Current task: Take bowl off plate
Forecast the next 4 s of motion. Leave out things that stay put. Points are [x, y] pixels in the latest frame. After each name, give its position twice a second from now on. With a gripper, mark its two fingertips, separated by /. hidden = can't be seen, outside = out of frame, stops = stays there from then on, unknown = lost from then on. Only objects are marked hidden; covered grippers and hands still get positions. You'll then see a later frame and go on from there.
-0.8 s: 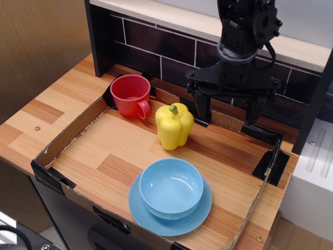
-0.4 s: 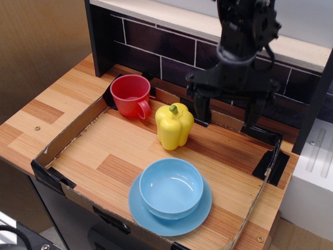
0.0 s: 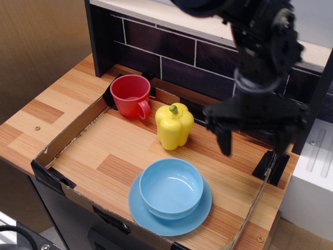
light blue bowl: [171, 189] [171, 189] [171, 189] [174, 191] [169, 186] [138, 160] [105, 146] [106, 153] [106, 156]
black robot gripper: [226, 155]/[279, 155] [204, 191]/[254, 185] [186, 190]/[235, 183] [190, 197]/[221, 193] [194, 193]/[208, 193] [162, 165]/[175, 167] [123, 155]/[136, 159] [121, 161]/[138, 164] [113, 152]/[146, 156]

